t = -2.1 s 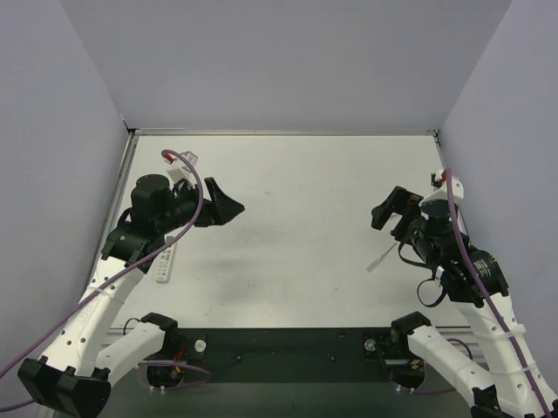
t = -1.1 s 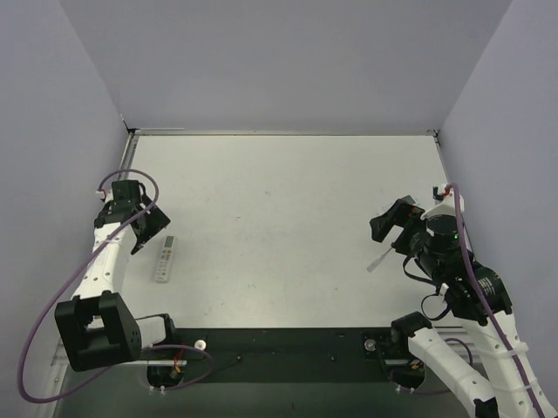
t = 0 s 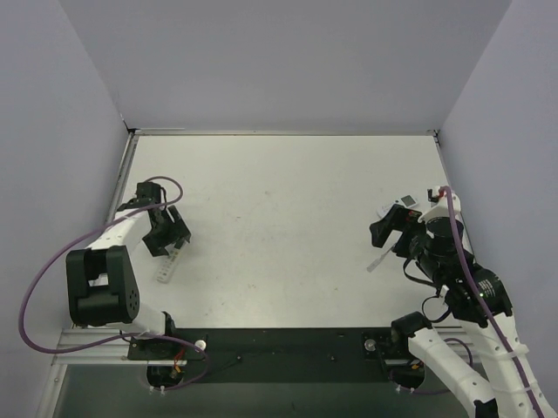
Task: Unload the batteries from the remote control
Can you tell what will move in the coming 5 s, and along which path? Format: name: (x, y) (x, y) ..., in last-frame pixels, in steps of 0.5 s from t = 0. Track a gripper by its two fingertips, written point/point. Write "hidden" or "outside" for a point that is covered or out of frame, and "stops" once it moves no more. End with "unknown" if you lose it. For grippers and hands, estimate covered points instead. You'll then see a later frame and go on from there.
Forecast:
slim white remote control: (172, 260) (179, 260) (184, 259) (185, 258) (187, 257) (192, 258) (243, 233) (280, 226) (292, 229) (301, 234) (295, 243)
robot's left gripper: (168, 253)/(187, 241) (179, 251)/(200, 248) (182, 251)/(192, 251) (187, 250)/(201, 250) (178, 250)/(200, 250) (181, 253)/(192, 253) (242, 231)/(248, 227) (287, 223)/(288, 221) (293, 223)/(292, 221) (284, 213)/(293, 211) (285, 231)/(297, 226)
robot's right gripper: (371, 226)/(404, 233) (369, 227)/(402, 234) (369, 230)/(403, 237) (358, 237)/(389, 239) (355, 239)/(384, 239) (355, 241)/(384, 241) (325, 240)/(343, 239) (293, 245)/(300, 243) (290, 247)/(293, 245) (300, 251)/(306, 248) (299, 265)/(306, 260)

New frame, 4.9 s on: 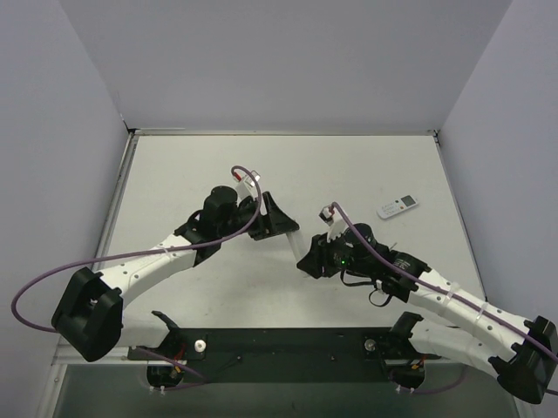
slim white remote control: (296, 243) (289, 244) (275, 247) (275, 241) (274, 236) (272, 233) (271, 232) (268, 231) (263, 232) (246, 237) (241, 255)
flat white battery cover: (302, 256) (295, 257) (284, 259) (285, 254) (285, 249) (284, 245) (287, 246) (292, 249) (294, 251) (302, 254) (295, 241)
robot's left gripper: (285, 229)/(298, 225) (289, 231)/(292, 229) (262, 227)/(265, 225) (260, 221)/(263, 220) (258, 217)/(260, 216) (257, 215)/(259, 213) (253, 213)/(255, 211) (256, 218)/(258, 215) (248, 215)/(250, 213) (225, 211)/(228, 208) (231, 237)/(235, 235)
robot's right gripper: (299, 264)/(307, 259) (298, 268)/(307, 263) (294, 245)/(317, 246) (280, 238)/(295, 247) (279, 239)/(292, 250) (280, 239)/(289, 248) (282, 237)/(287, 242) (287, 243)/(292, 247) (294, 249)/(295, 250) (302, 251)/(304, 251) (297, 233)/(300, 234)

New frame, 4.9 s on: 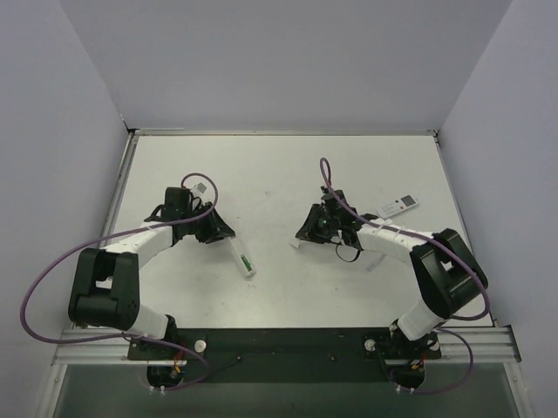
robot's left gripper: (230, 235)/(233, 233) (231, 243)/(237, 238) (223, 240)/(236, 234) (228, 242)/(235, 239) (225, 245)/(227, 244) (211, 240)/(233, 232) (213, 241)/(236, 241) (208, 239)/(233, 241) (205, 238)/(230, 240) (200, 237)/(226, 239) (199, 236)/(226, 238)
robot's right gripper: (297, 235)/(300, 236) (299, 229)/(304, 231) (316, 217)/(329, 222) (314, 223)/(328, 227) (314, 225)/(328, 229) (340, 209)/(367, 223) (378, 200)/(401, 217) (381, 195)/(401, 212) (385, 198)/(401, 213) (385, 201)/(400, 215) (387, 205)/(397, 214)

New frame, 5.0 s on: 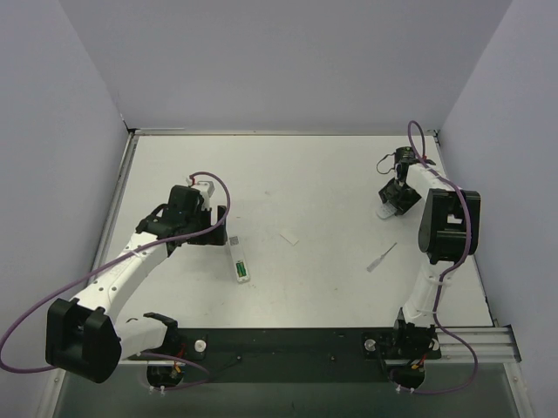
wide white remote control with display: (396, 206) (374, 208) (324, 216) (287, 229) (278, 239) (276, 245) (274, 243) (275, 240) (288, 232) (298, 224) (287, 223)
robot's left gripper: (199, 236)/(226, 238) (201, 235)/(227, 236) (231, 221)/(250, 217) (256, 217)/(270, 210) (262, 219)/(272, 213) (267, 224)/(268, 223) (267, 224)/(269, 221) (265, 223)/(268, 220) (255, 221)/(266, 209) (249, 208)/(258, 201) (263, 211)/(269, 206)
robot's right gripper: (387, 205)/(397, 214) (375, 204)/(386, 213) (312, 217)/(322, 221) (281, 236)/(288, 236) (271, 246)/(279, 244) (272, 251)/(285, 247) (273, 260)/(293, 245) (282, 247)/(287, 242) (287, 242)/(293, 238) (295, 232)/(300, 231) (284, 226)/(287, 227)

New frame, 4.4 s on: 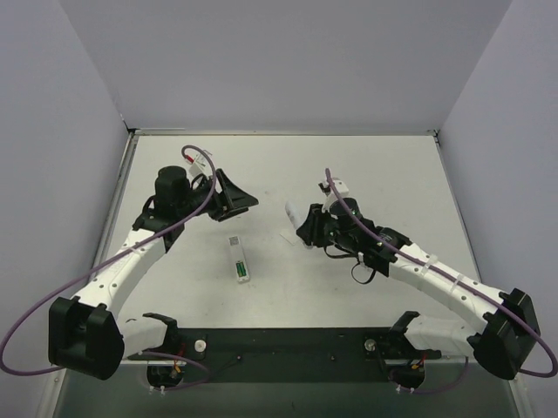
wide white remote control with display: (299, 225) (289, 223) (278, 221) (273, 220) (271, 219) (270, 225) (266, 243) (268, 255) stops
curved white battery cover: hidden hidden (280, 233) (279, 233) (277, 232) (275, 238) (269, 255) (269, 265) stops
robot's left gripper: (247, 208)/(257, 200) (262, 211)/(268, 205) (266, 213)/(270, 207) (267, 207)/(268, 203) (268, 208)/(269, 203) (268, 210)/(268, 208) (268, 231)/(270, 228) (271, 243)/(274, 240) stops
robot's right gripper: (298, 232)/(304, 231) (284, 226)/(288, 227) (278, 223)/(280, 225) (276, 225)/(277, 227) (274, 225)/(274, 227) (279, 228)/(290, 230) (285, 263)/(298, 242) (277, 272)/(285, 250) (275, 273)/(282, 253) (275, 275)/(280, 256) (273, 274)/(277, 259)

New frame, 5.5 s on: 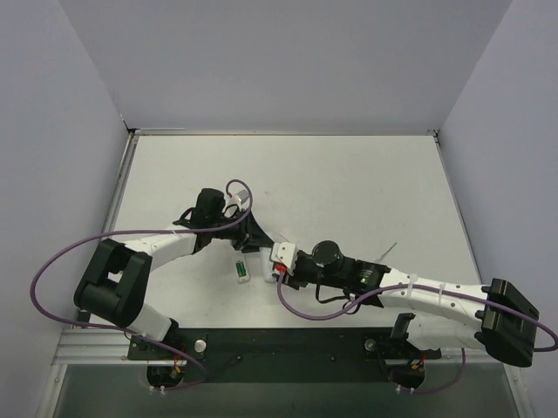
curved white battery cover: (270, 268) hidden hidden hidden (301, 271) stops
small clear-handled screwdriver: (381, 257) (381, 257) (381, 257) (381, 257) (381, 257) (381, 257) hidden (381, 257) hidden hidden (354, 240)
robot's left gripper: (272, 248)/(275, 245) (272, 249)/(275, 246) (269, 254)/(273, 251) (269, 250)/(273, 247) (271, 245)/(276, 243) (266, 245)/(280, 240) (248, 233)/(270, 230) (224, 234)/(248, 233) (226, 236)/(249, 236) (228, 237)/(249, 237) (240, 234)/(256, 232)
robot's right gripper: (272, 273)/(275, 260) (275, 270)/(278, 259) (286, 265)/(291, 254) (308, 256)/(320, 249) (315, 254)/(329, 249) (337, 249)/(352, 249) (363, 245)/(379, 254) (379, 256)/(390, 266) (371, 259)/(380, 268) (373, 263)/(376, 265) (353, 253)/(357, 254)

